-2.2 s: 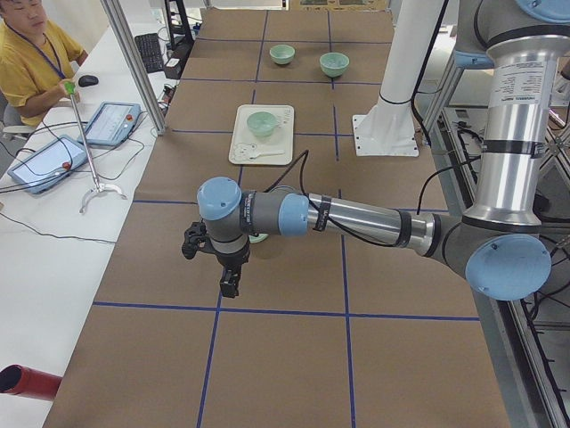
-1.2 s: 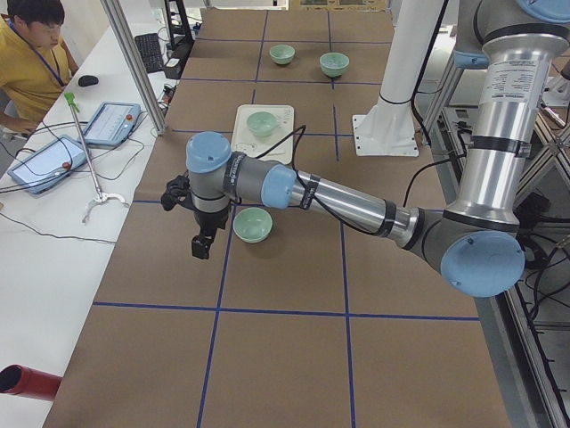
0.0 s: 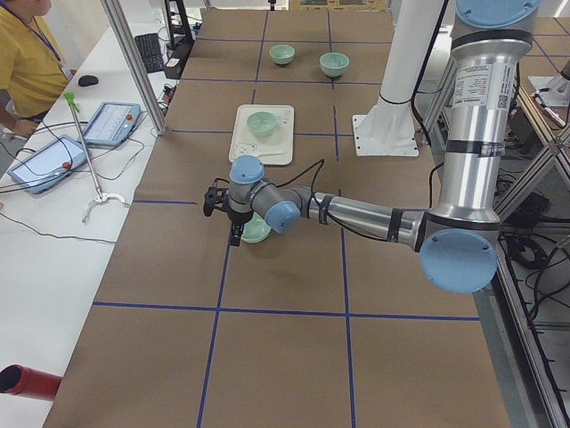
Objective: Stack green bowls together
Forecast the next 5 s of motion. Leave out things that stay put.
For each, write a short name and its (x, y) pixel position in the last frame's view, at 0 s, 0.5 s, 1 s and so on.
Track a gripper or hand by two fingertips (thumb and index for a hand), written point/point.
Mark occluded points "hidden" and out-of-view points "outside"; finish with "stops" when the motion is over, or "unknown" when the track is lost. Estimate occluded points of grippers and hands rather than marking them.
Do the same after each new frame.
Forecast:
green bowl: (252, 225) (252, 225) (245, 200) (238, 173) (233, 148) (243, 135) (253, 123) (260, 117) (260, 119) stops
left gripper: (234, 246)/(237, 240) (246, 250)/(248, 242) (243, 222)/(245, 216) (238, 191)/(239, 187) (236, 163)/(237, 160) (245, 149)/(246, 146) (255, 135)/(256, 132) (260, 127)/(261, 125) (261, 130)/(262, 126) (261, 133)/(262, 128) (248, 149)/(249, 144)
hand on the left: (31, 123)/(37, 129) (31, 123)/(37, 128) (33, 120)/(38, 126) (36, 117)/(40, 123) (39, 112)/(43, 118) (47, 94)/(53, 101) (54, 77)/(62, 83) (62, 59)/(70, 65) (69, 50)/(75, 56) (71, 59)/(77, 64) (72, 58)/(79, 64)
hand on the right: outside (70, 72)/(76, 72) (72, 71)/(77, 71) (73, 69)/(78, 70) (75, 67)/(79, 68) (74, 60)/(78, 64) (73, 54)/(76, 61) (72, 47)/(76, 56) (71, 44)/(76, 52) (70, 47)/(77, 55) (71, 49)/(77, 56)

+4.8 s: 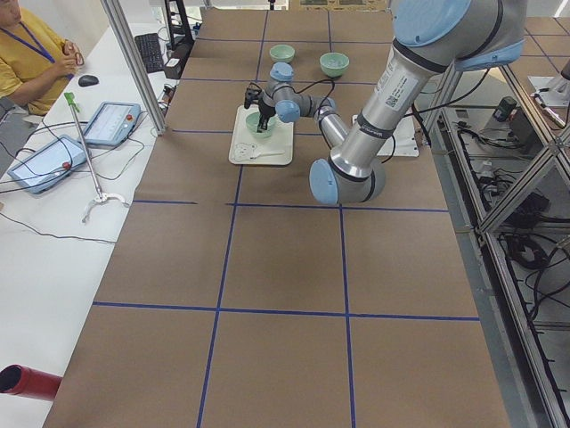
green bowl: (282, 54) (282, 54) (282, 54) (282, 54) (282, 54) (278, 55) (273, 56) (270, 71) (268, 92) (266, 113) (265, 116)
left gripper: (261, 133)/(262, 128) (230, 170)/(233, 165) (198, 206)/(203, 202) (196, 264)/(201, 259) (197, 283)/(202, 278) (197, 283)/(202, 277) (197, 282)/(202, 277) (198, 280)/(203, 275) stops
right gripper: (272, 11)/(272, 9) (274, 20)/(274, 17) (277, 29)/(277, 26) (276, 40)/(276, 38) (279, 48)/(279, 45) (276, 49)/(276, 46) (273, 50)/(273, 47) (271, 64)/(271, 61) (269, 84)/(269, 81) (268, 104)/(268, 101) (266, 107)/(267, 105)

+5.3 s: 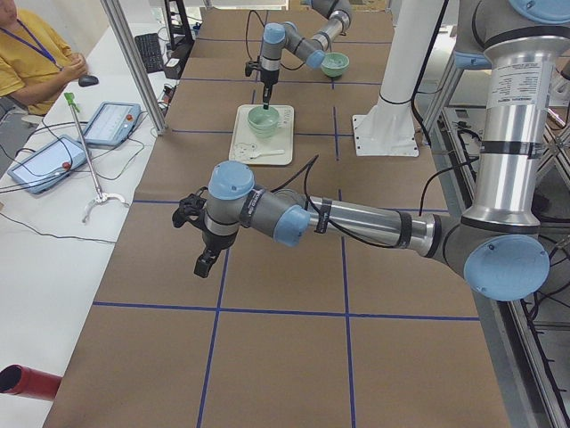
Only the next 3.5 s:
left gripper: (199, 276)/(205, 271) (199, 276)/(205, 271) (203, 280)/(208, 274) (214, 290)/(219, 284) (225, 300)/(229, 293) (233, 308)/(235, 301) (234, 312)/(236, 306) (236, 317)/(237, 311)
right gripper: (265, 110)/(266, 107) (267, 111)/(267, 108) (267, 100)/(267, 97) (263, 66)/(263, 64) (259, 33)/(259, 30) (256, 11)/(256, 9) outside outside
hand on the left: (79, 59)/(86, 62) (80, 59)/(87, 62) (75, 53)/(82, 56) (59, 38)/(68, 40) (44, 23)/(54, 23) (32, 13)/(41, 11) (26, 12)/(30, 8) (20, 11)/(20, 4)

